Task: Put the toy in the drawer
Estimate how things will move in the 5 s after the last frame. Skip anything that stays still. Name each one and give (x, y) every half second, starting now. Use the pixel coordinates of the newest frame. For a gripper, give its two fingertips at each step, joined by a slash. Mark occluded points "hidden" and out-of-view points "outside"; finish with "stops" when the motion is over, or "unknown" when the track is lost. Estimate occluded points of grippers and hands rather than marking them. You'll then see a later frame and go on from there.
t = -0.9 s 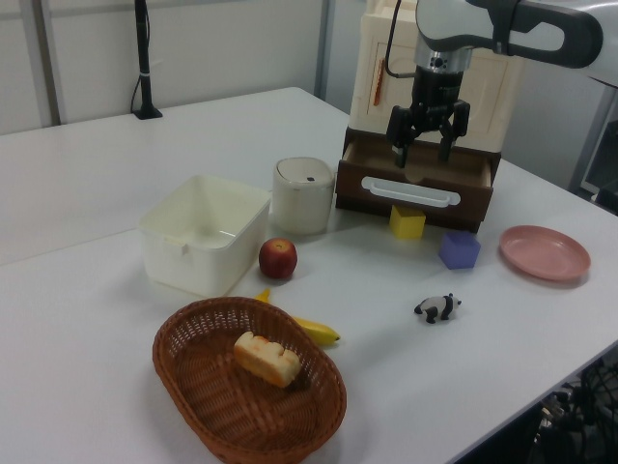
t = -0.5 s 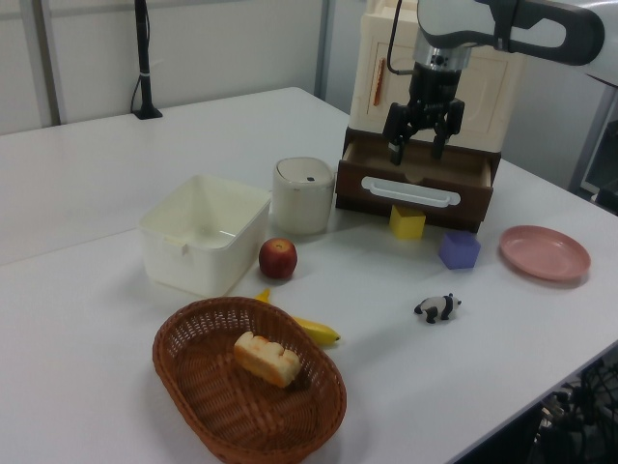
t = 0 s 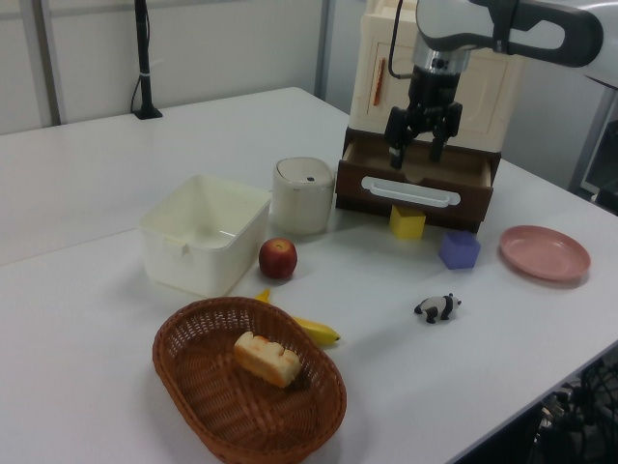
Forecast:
panda toy: (437, 308) (437, 308) (437, 308) (437, 308) (437, 308) (437, 308) (437, 308) (437, 307) (432, 301) (405, 258) (382, 219)
gripper: (432, 161)/(396, 168) (424, 192)/(413, 209) (439, 227)/(448, 252) (431, 247)/(444, 274) (441, 260)/(456, 286) (439, 281)/(454, 306) (437, 291)/(453, 315) (440, 300)/(446, 310) (437, 296)/(443, 307) (413, 255)/(414, 266) (388, 216)/(383, 226)

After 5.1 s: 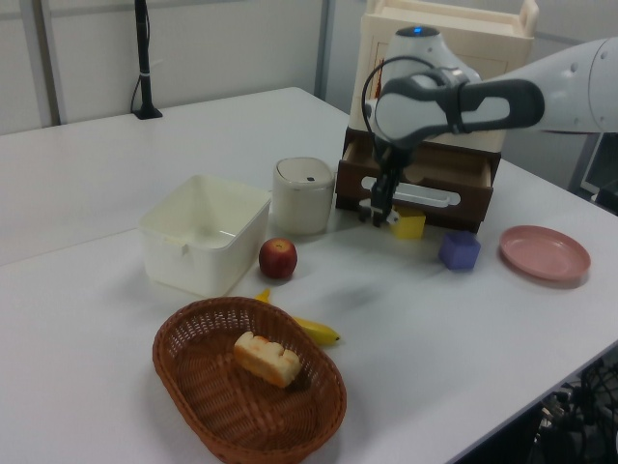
panda toy: (379, 213) (400, 168) (422, 146) (431, 149) (429, 158) (424, 182) (417, 184) stops
gripper: (385, 210)/(379, 219) (400, 160)/(391, 167) (432, 141)/(421, 147) (438, 149)/(428, 154) (436, 156)/(426, 161) (439, 155)/(424, 163) (440, 154)/(421, 164) (408, 135)/(382, 143) (407, 159)/(368, 165) (434, 145)/(392, 150) (431, 145)/(390, 151)

